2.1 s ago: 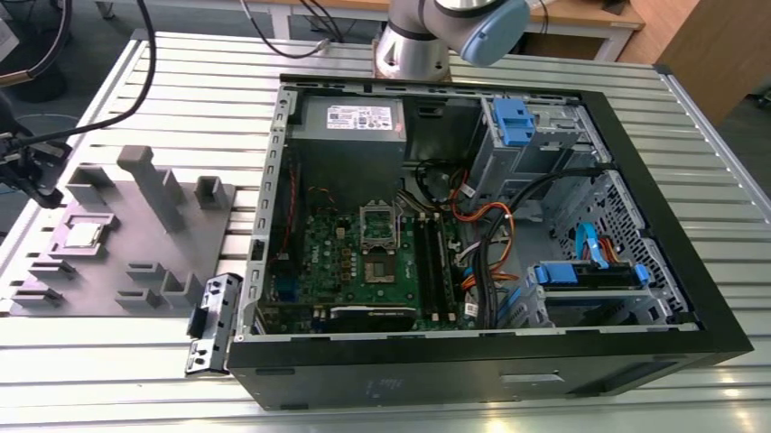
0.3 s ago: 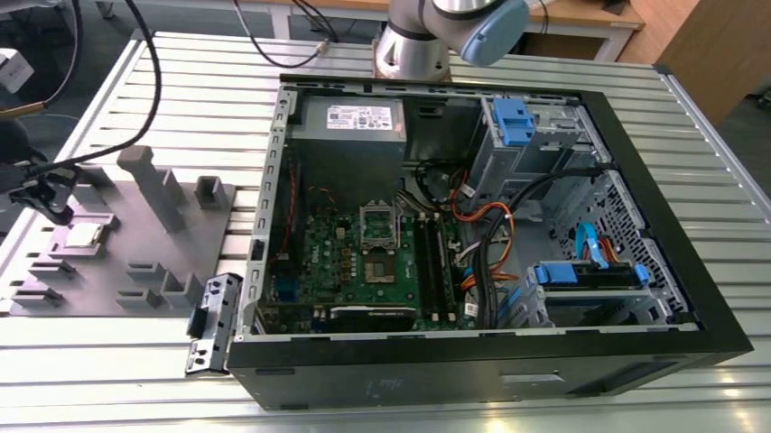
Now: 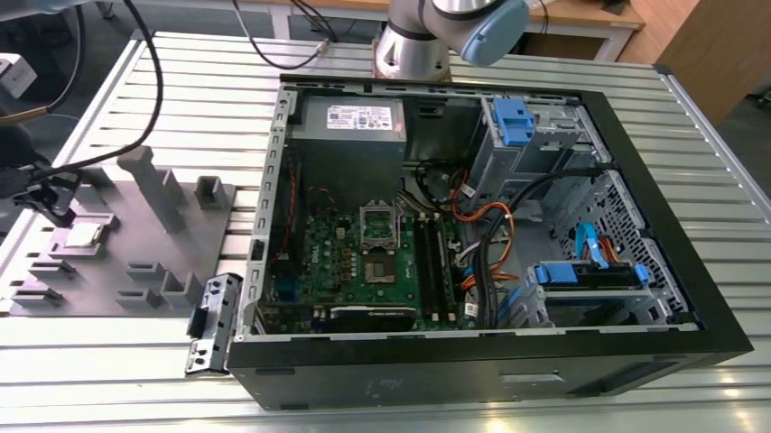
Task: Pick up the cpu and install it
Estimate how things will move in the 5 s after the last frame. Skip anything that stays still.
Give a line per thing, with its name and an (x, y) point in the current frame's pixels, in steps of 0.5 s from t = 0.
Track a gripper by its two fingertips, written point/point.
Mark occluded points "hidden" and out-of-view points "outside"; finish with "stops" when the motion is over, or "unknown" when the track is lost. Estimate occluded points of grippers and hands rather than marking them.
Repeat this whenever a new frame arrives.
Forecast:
gripper: (75, 233)/(74, 233) (76, 235)/(76, 235) (79, 237)/(79, 237) (80, 238)/(79, 238) (81, 238)/(81, 238) (82, 238)/(81, 238) (83, 238)/(83, 238) (83, 238)/(83, 238) (84, 238)/(83, 238) (91, 238)/(75, 238) (98, 238)/(68, 237)

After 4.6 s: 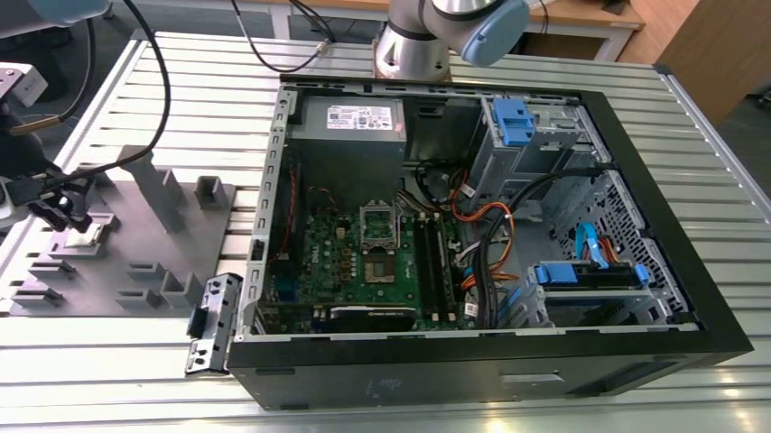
gripper: (92, 238)/(74, 237) (99, 238)/(66, 237) (100, 238)/(65, 236) (100, 238)/(65, 236) (101, 238)/(66, 237) (103, 241)/(68, 239) stops

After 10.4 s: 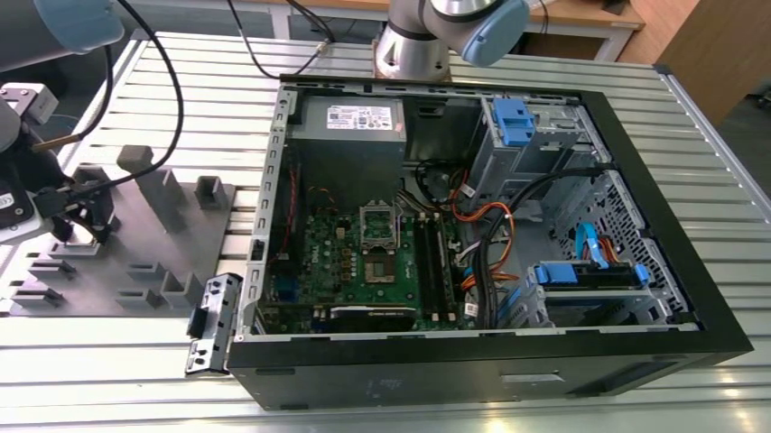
silver square CPU: (83, 235) (83, 235) (83, 235) (83, 235) (82, 235) (82, 235) (82, 235) (80, 232) (77, 229) (72, 224) (65, 217)
gripper: (111, 246)/(77, 247) (111, 246)/(77, 247) (111, 246)/(77, 246) (110, 245)/(76, 246) (110, 245)/(76, 246) (108, 245)/(78, 246) (108, 245)/(78, 246) (108, 245)/(78, 245) (104, 242)/(74, 242) (100, 237)/(69, 237) (92, 229)/(61, 230)

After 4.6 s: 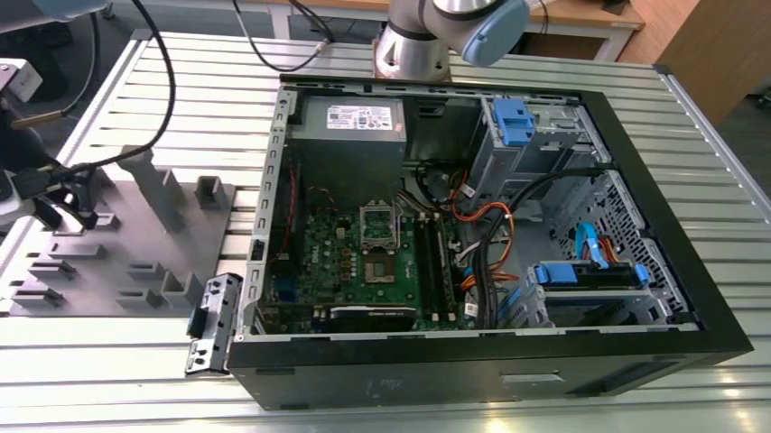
silver square CPU: (71, 223) (64, 216) (57, 210) (53, 206) (50, 203) (46, 199) (43, 196) (39, 192) (33, 186) (29, 182) (26, 179)
gripper: (98, 235)/(67, 236) (91, 228)/(59, 228) (85, 222)/(52, 222) (82, 218)/(48, 218) (81, 218)/(48, 218) (80, 217)/(46, 217) (75, 212)/(41, 212) (70, 206)/(35, 207) (64, 200)/(29, 201) (58, 194)/(22, 194) (53, 189)/(16, 189)

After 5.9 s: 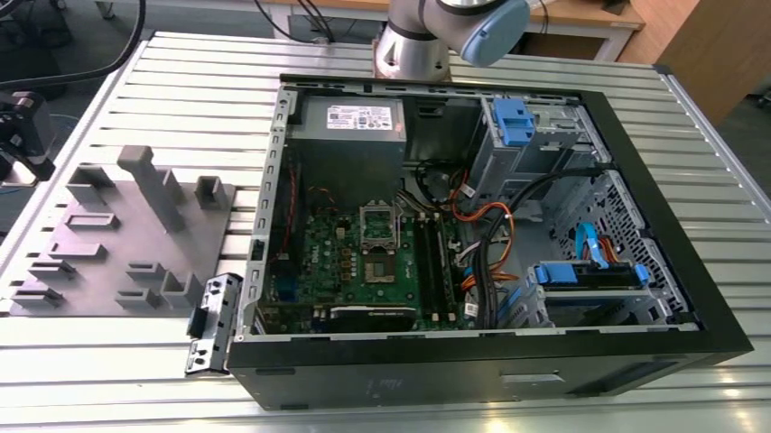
silver square CPU: (21, 173) (21, 172) (22, 171) (23, 171) (24, 170) (19, 164) (12, 158) (6, 152) stops
gripper: (52, 188)/(16, 188) (53, 188)/(16, 188) (58, 188)/(21, 188) (59, 188)/(22, 188) (57, 186)/(20, 186) (51, 180)/(13, 180) (43, 172)/(5, 172) (38, 166)/outside stops

